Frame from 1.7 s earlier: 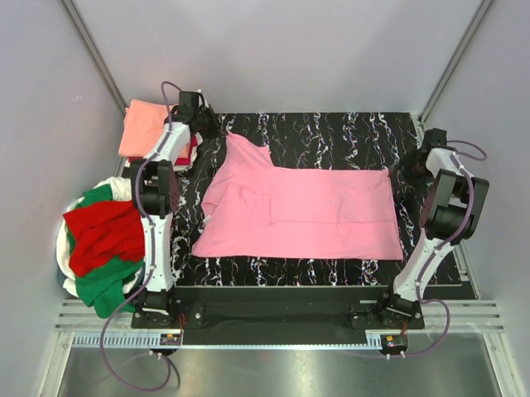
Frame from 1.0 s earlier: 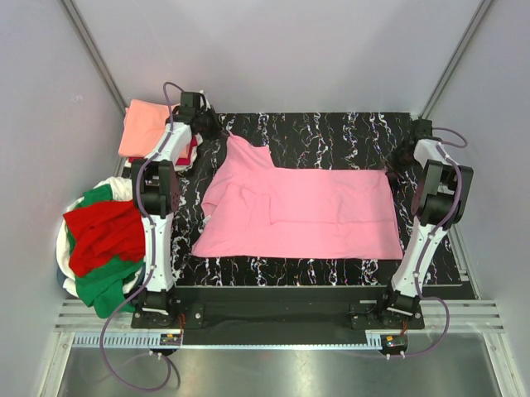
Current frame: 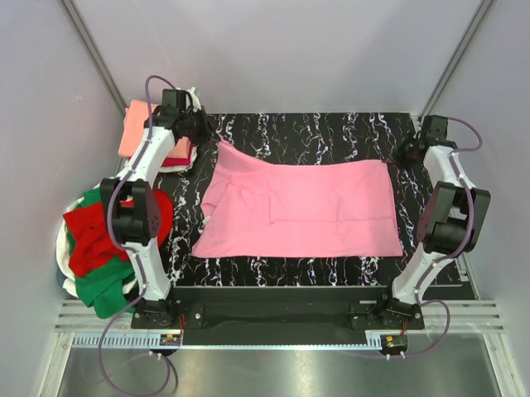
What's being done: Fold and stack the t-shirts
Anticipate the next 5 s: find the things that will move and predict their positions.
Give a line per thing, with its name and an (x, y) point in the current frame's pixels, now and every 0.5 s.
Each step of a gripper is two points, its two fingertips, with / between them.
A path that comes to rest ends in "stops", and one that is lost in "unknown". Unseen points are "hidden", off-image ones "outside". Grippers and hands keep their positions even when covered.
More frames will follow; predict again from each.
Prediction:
pink t-shirt: (296, 206) (298, 217) (298, 224) stops
robot's left gripper: (219, 138)/(219, 138) (208, 174)/(208, 174) (203, 203)/(203, 203) (190, 231)/(206, 227) (204, 203)/(213, 200) (221, 206)/(227, 203) (219, 205)/(225, 202) (219, 205)/(225, 203) (219, 205)/(224, 202) (218, 204)/(223, 202) (211, 205)/(218, 203)
robot's right gripper: (385, 162)/(385, 162) (392, 190)/(392, 190) (396, 199)/(396, 199) (394, 209)/(407, 232) (349, 177)/(365, 191) (241, 187)/(259, 187) (238, 208)/(253, 206) (244, 208)/(244, 208) (254, 220)/(254, 220) (262, 248)/(275, 240) (252, 214)/(266, 210)

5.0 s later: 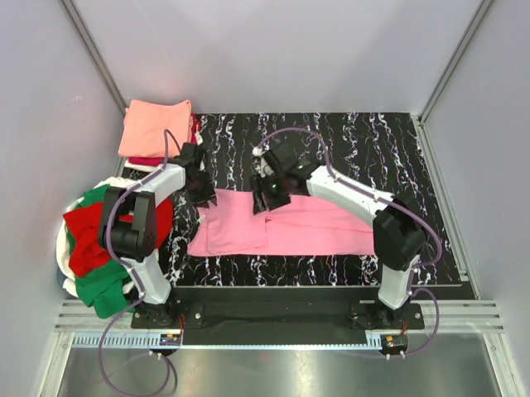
pink t-shirt: (294, 225) (294, 225) (291, 228) (284, 231) (282, 232) (279, 210) (278, 189) stops
robot's left gripper: (210, 206)/(217, 203) (219, 234)/(230, 232) (247, 193)/(255, 191) (254, 147)/(276, 142) (222, 163)/(245, 158) (215, 201)/(238, 195) (217, 211)/(240, 207) (231, 236)/(253, 233) (250, 258)/(270, 254) (258, 256)/(272, 253) (262, 257)/(262, 257)
robot's right gripper: (256, 212)/(269, 208) (306, 215)/(319, 216) (293, 234)/(306, 236) (266, 197)/(283, 199) (286, 195)/(301, 198) (272, 163)/(286, 169) (271, 134)/(283, 145) (281, 124)/(297, 136) (323, 227)/(340, 236) (315, 245)/(328, 252) (317, 251)/(317, 251)

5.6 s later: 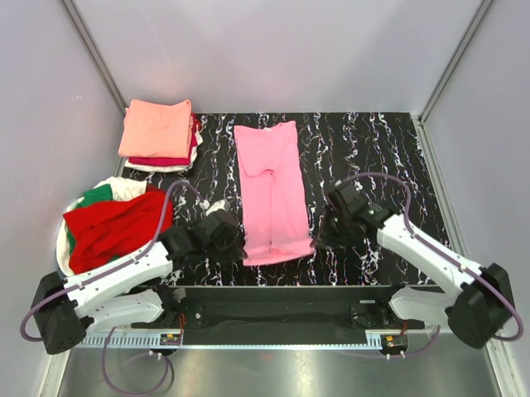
pink t-shirt: (272, 193) (271, 180) (271, 174) (271, 172) (271, 172) (271, 172) (271, 172) (271, 172) (271, 172) (271, 173) (273, 186)
robot's left gripper: (246, 255)/(246, 255) (241, 205)/(241, 205) (243, 183)/(243, 183) (243, 173)/(243, 173) (233, 158)/(242, 153) (228, 176)/(243, 169) (232, 224)/(249, 217) (233, 226)/(249, 218) (238, 224)/(251, 217) (247, 218)/(247, 218) (252, 232)/(252, 232)
robot's right gripper: (313, 245)/(313, 245) (305, 194)/(305, 194) (302, 174)/(302, 174) (297, 163)/(297, 163) (290, 142)/(304, 151) (307, 166)/(322, 175) (306, 209)/(318, 215) (299, 213)/(307, 217) (301, 213)/(304, 215) (302, 214)/(302, 214) (311, 221)/(311, 221)

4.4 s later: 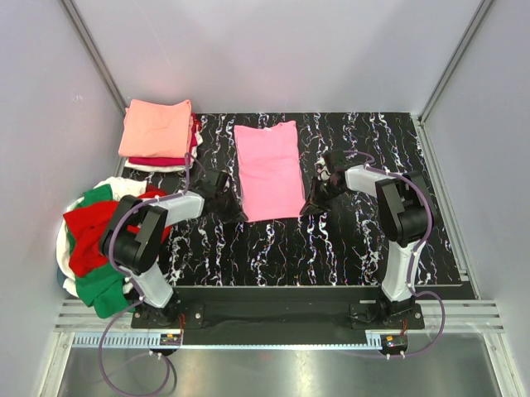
pink t-shirt: (271, 172) (273, 184) (278, 205) (281, 212) (280, 207) (278, 200) stops
robot's left gripper: (246, 218)/(246, 218) (251, 230)/(251, 230) (244, 238)/(244, 238) (243, 207)/(243, 207) (243, 191)/(243, 191) (244, 180)/(244, 180) (238, 161)/(252, 154) (241, 186)/(257, 180) (246, 202)/(261, 197) (236, 185)/(251, 180) (241, 187)/(252, 184)
robot's right gripper: (302, 214)/(302, 214) (310, 219)/(310, 219) (320, 233)/(320, 233) (314, 195)/(314, 195) (308, 178)/(308, 178) (300, 172)/(300, 172) (297, 157)/(312, 166) (305, 192)/(309, 194) (305, 214)/(309, 216) (303, 185)/(314, 190) (309, 213)/(320, 218)

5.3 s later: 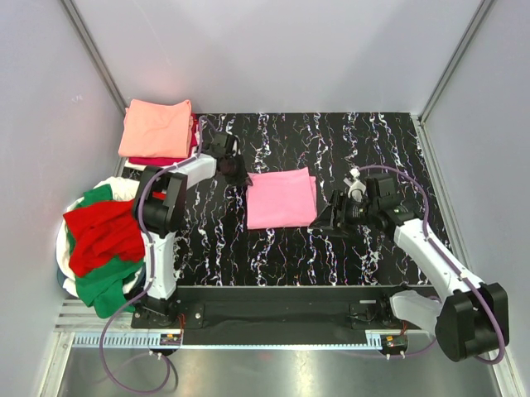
pink t-shirt: (281, 198) (250, 176) (223, 158) (203, 142) (189, 125) (176, 113) (171, 114) (166, 118) (162, 124) stops
robot's left gripper: (251, 184)/(251, 184) (242, 167)/(242, 167) (207, 135)/(208, 135) (190, 119)/(190, 119) (172, 97)/(172, 97) (161, 88)/(161, 88) (155, 86)/(155, 86) (147, 95)/(147, 95) (139, 97)/(142, 97) (114, 100)/(140, 92) (131, 86)/(162, 74)
robot's right gripper: (311, 226)/(322, 232) (311, 241)/(320, 247) (311, 247)/(319, 251) (308, 243)/(316, 249) (306, 243)/(314, 250) stops

